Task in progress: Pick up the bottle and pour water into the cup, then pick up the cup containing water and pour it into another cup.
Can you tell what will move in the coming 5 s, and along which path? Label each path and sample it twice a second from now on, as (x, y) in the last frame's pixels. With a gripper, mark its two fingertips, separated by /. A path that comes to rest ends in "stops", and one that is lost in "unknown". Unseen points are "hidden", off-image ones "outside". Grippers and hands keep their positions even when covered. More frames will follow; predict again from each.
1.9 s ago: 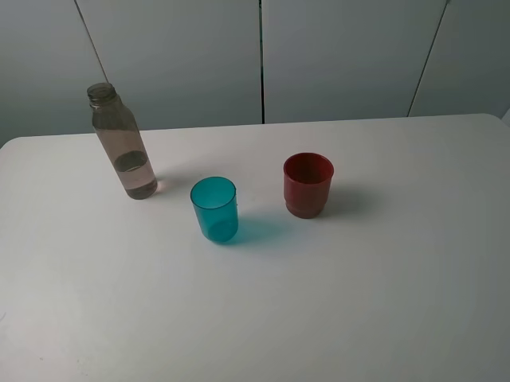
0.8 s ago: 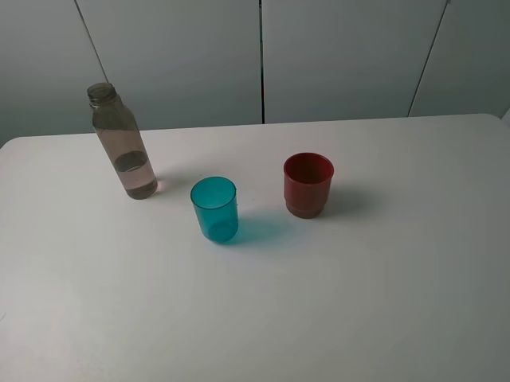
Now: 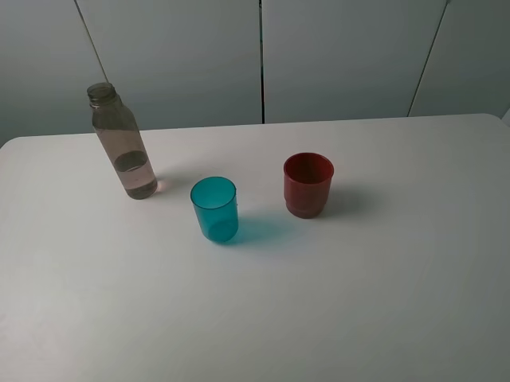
smoky transparent bottle: (122, 142) (122, 142) (122, 142) (122, 142) (122, 141) (123, 140) (125, 139) (128, 138) (131, 137) (131, 137) (124, 131)
black two-finger gripper: outside (48, 111)/(3, 99) (106, 141)/(57, 137) (119, 137)/(74, 133) (132, 136)/(90, 132) (146, 137)/(105, 133) (152, 138)/(111, 134) (156, 138)/(115, 134) (159, 138)/(119, 134) (159, 141)/(120, 132) (153, 143)/(120, 117)

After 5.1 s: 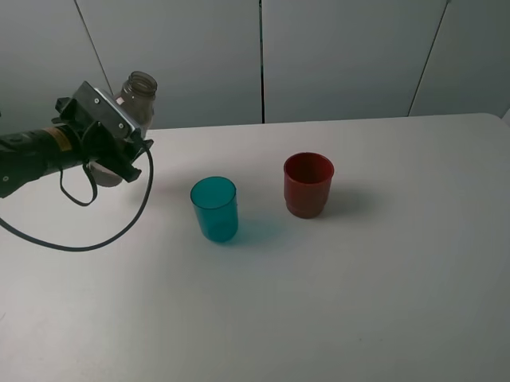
smoky transparent bottle: (123, 130) (123, 139) (127, 154) (133, 162) (137, 164) (136, 162) (139, 154) (143, 151) (146, 149) (154, 141) (157, 142)
black two-finger gripper: (152, 143)/(120, 114) (153, 155)/(124, 120) (152, 178)/(133, 136) (154, 188)/(142, 143) (157, 191)/(151, 146) (155, 190)/(154, 146) (154, 181)/(158, 135) (155, 175)/(165, 130) (157, 174)/(169, 130) (161, 164)/(177, 121) (163, 164)/(181, 121)

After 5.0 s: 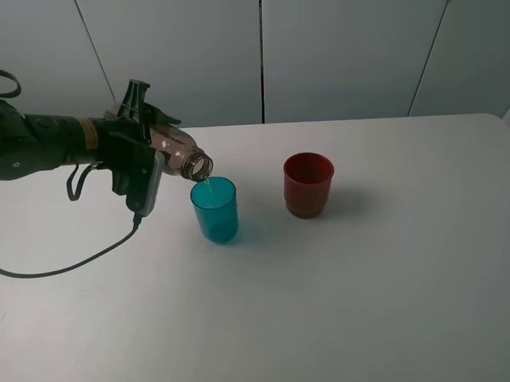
smoky transparent bottle: (157, 142) (157, 141) (157, 139) (156, 138) (156, 133) (157, 124) (157, 123) (157, 124) (157, 124) (160, 121) (166, 107)
black two-finger gripper: (163, 165)/(181, 122) (162, 163)/(180, 120) (162, 162)/(181, 119) (160, 159)/(182, 119) (160, 154)/(183, 116) (161, 144)/(183, 106) (161, 143)/(185, 107) (161, 143)/(186, 108) (161, 143)/(187, 109) (168, 140)/(188, 104) (187, 128)/(178, 85)

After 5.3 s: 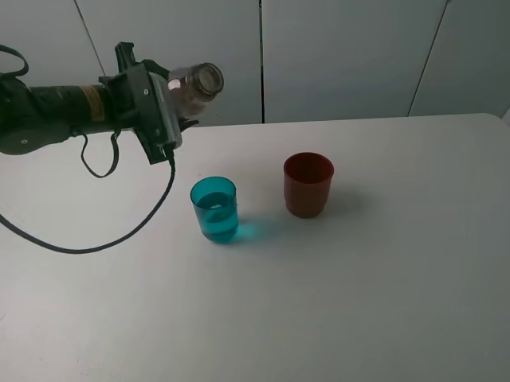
smoky transparent bottle: (169, 99) (118, 103) (116, 127) (116, 133) (115, 135) (113, 136) stops
black two-finger gripper: (198, 122)/(172, 75) (152, 118)/(124, 93) (147, 133)/(119, 118) (146, 136)/(117, 124) (146, 128)/(114, 115) (137, 92)/(101, 78) (128, 43)/(91, 27) (193, 90)/(172, 56) (200, 182)/(189, 146) (199, 201)/(191, 164) (199, 219)/(193, 182)

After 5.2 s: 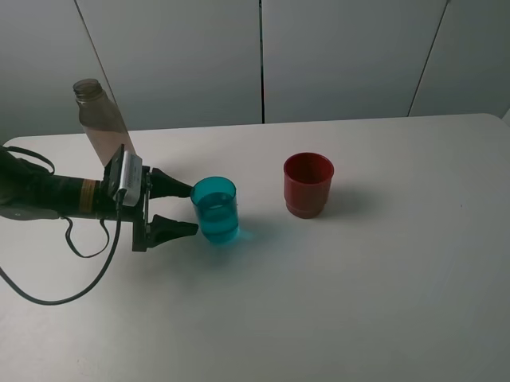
teal translucent cup: (215, 209) (215, 209) (216, 207) (217, 203) (216, 187) (220, 167) (242, 144) (264, 122) (271, 119) (278, 128) (277, 135)
black two-finger gripper: (198, 228)/(194, 191) (217, 233)/(212, 195) (229, 231)/(221, 195) (237, 222)/(225, 190) (239, 205)/(225, 174) (243, 185)/(228, 155) (262, 166)/(243, 133) (282, 146)/(258, 111) (285, 145)/(266, 106) (285, 154)/(275, 110) (281, 159)/(279, 113)

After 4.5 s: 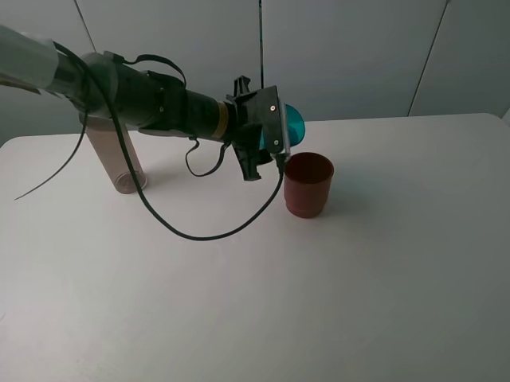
teal translucent cup: (278, 128) (277, 134) (281, 121) (281, 123) (284, 126) (284, 127) (285, 128) (287, 129) (292, 132) stops
black two-finger gripper: (285, 154)/(276, 110) (281, 159)/(279, 112) (284, 145)/(284, 99) (281, 146)/(287, 101) (280, 147)/(293, 106) (280, 148)/(294, 107) (279, 148)/(296, 108) (280, 149)/(299, 110) (285, 151)/(305, 112) stops

